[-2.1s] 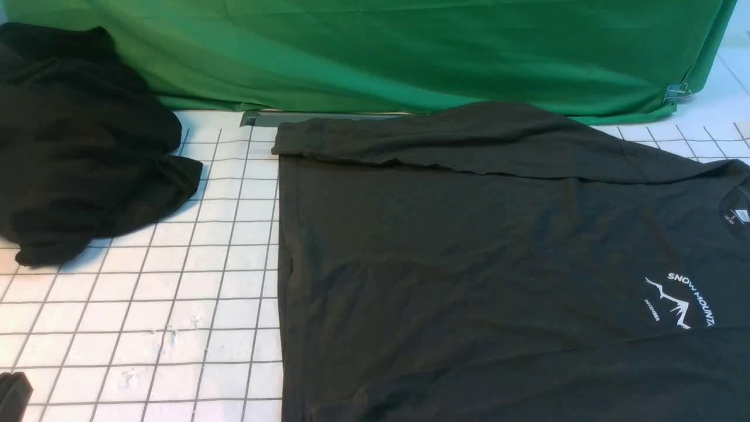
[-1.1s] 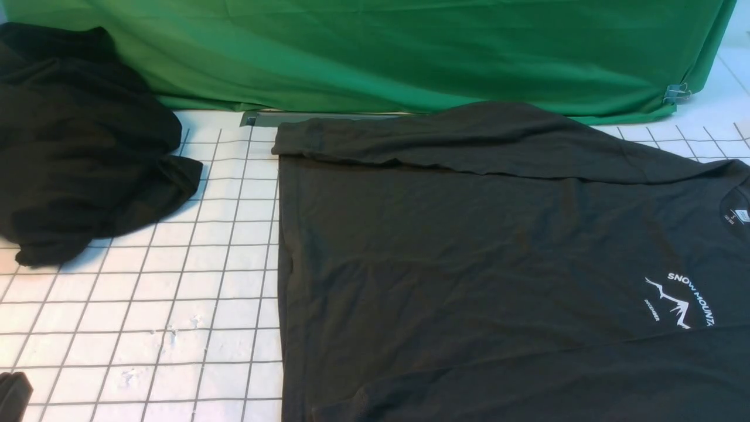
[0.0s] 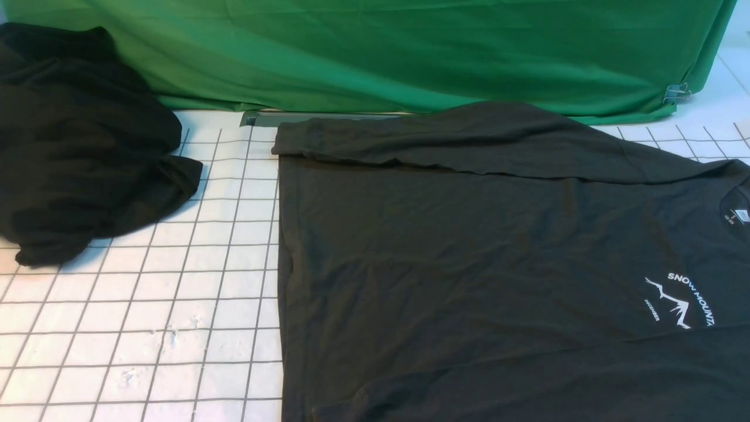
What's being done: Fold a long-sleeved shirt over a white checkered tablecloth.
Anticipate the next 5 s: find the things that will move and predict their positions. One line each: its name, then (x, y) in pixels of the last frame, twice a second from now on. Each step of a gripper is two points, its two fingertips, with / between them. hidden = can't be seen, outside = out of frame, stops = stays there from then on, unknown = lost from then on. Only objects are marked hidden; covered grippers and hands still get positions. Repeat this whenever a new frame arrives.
black long-sleeved shirt: (516, 284) (516, 284) (516, 284) (516, 284) (516, 284) (516, 284) (516, 284) (516, 284) (514, 281) (509, 274) (506, 272)
robot's left gripper: outside outside outside outside (310, 382)/(313, 382) (307, 403)/(332, 404) (308, 399)/(336, 399) (321, 415)/(340, 414) (335, 340)/(337, 340) (295, 161)/(296, 161) (288, 196)/(298, 193)

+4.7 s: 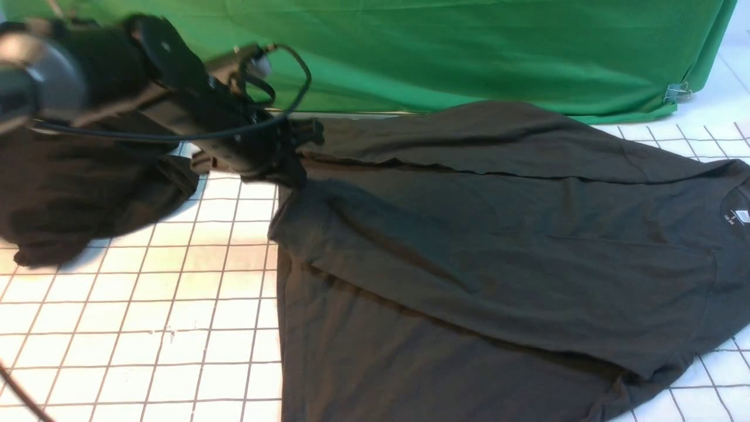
robot's left gripper: (300, 179)/(301, 179) (272, 168)/(291, 161) (274, 155)/(289, 138) (286, 151)/(293, 135) (296, 125)/(296, 124) (306, 101)/(307, 100) (287, 318)/(297, 316) (233, 336)/(275, 334) outside outside outside

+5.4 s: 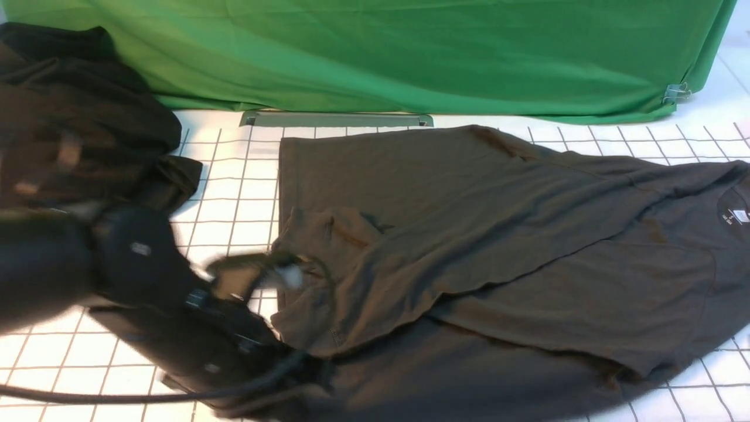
black long-sleeved shirt: (504, 279) (491, 288) (478, 298) (478, 298) (478, 298) (478, 298) (469, 315) (461, 315) (459, 277) (459, 248) (459, 243)
robot's left gripper: (298, 420)/(300, 421) (183, 408)/(185, 408) outside outside outside outside outside outside (224, 183)/(226, 182) (241, 149)/(243, 148) (246, 171)/(249, 170)
robot's right gripper: outside outside/(607, 421) outside/(583, 402) outside/(608, 379) outside/(580, 387) (531, 404)/(538, 393) outside (568, 402)/(571, 400) (552, 238)/(554, 237) (518, 177)/(520, 176) (492, 191)/(501, 188)

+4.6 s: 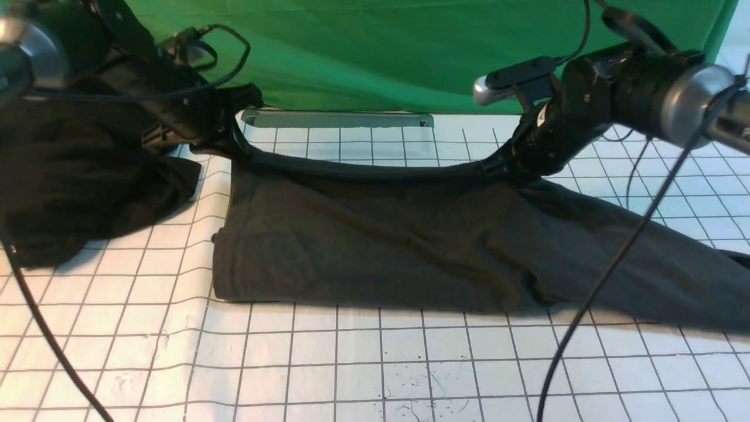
black long-sleeved shirt: (459, 243) (459, 243) (458, 241) (457, 240) (457, 240) (458, 240) (459, 240) (477, 241) stops
robot's left gripper: (243, 153)/(245, 152) (245, 168)/(249, 166) (230, 100)/(257, 87) (249, 138)/(250, 137) (261, 134)/(261, 134) stops
robot's right gripper: (512, 175)/(514, 174) (488, 188)/(503, 183) (517, 138)/(545, 136) (683, 144)/(683, 144) outside (737, 286)/outside outside outside outside outside outside

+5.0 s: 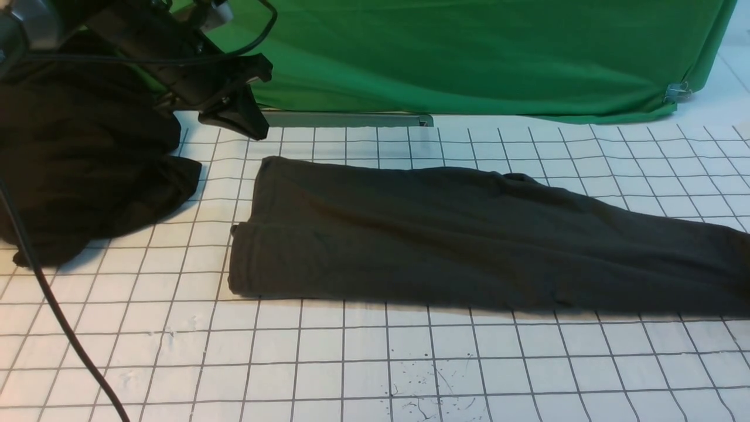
black long-sleeved shirt: (480, 243) (483, 238) (485, 234) (478, 233) (434, 244) stops
robot's left gripper: (262, 132)/(262, 132) (277, 121)/(278, 120) (277, 91)/(277, 90) (287, 105)/(288, 105) (288, 108)/(288, 108) (288, 108)/(288, 108) (310, 187)/(310, 187) (305, 285)/(306, 285) (276, 224)/(276, 224) (267, 265)/(289, 266) (302, 288)/(337, 285)
robot's right gripper: outside outside outside (460, 125)/(464, 125) (320, 200)/(329, 201) (327, 159)/(369, 158) (556, 208)/(557, 208) (536, 301)/(537, 301) (594, 242)/(595, 242) (574, 309)/(620, 301) (547, 329)/(582, 324)

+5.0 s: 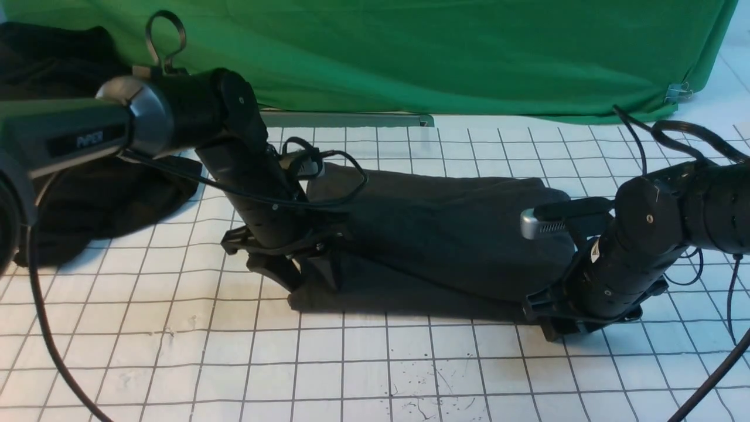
black long-sleeved shirt: (434, 246) (437, 261) (448, 302) (447, 309) stops
robot's left gripper: (302, 288)/(337, 285) (314, 292)/(318, 292) (308, 346)/(313, 345) (280, 357)/(318, 354) (272, 294)/(317, 292) (264, 272)/(310, 270) (264, 270)/(310, 269) (266, 264)/(311, 265) (289, 247)/(296, 247) (296, 235)/(296, 235) (299, 213)/(299, 213)
robot's right gripper: (547, 329)/(582, 324) (580, 339)/(583, 338) (601, 388)/(605, 387) (591, 387)/(626, 380) (625, 383)/(663, 369) outside outside outside outside outside outside

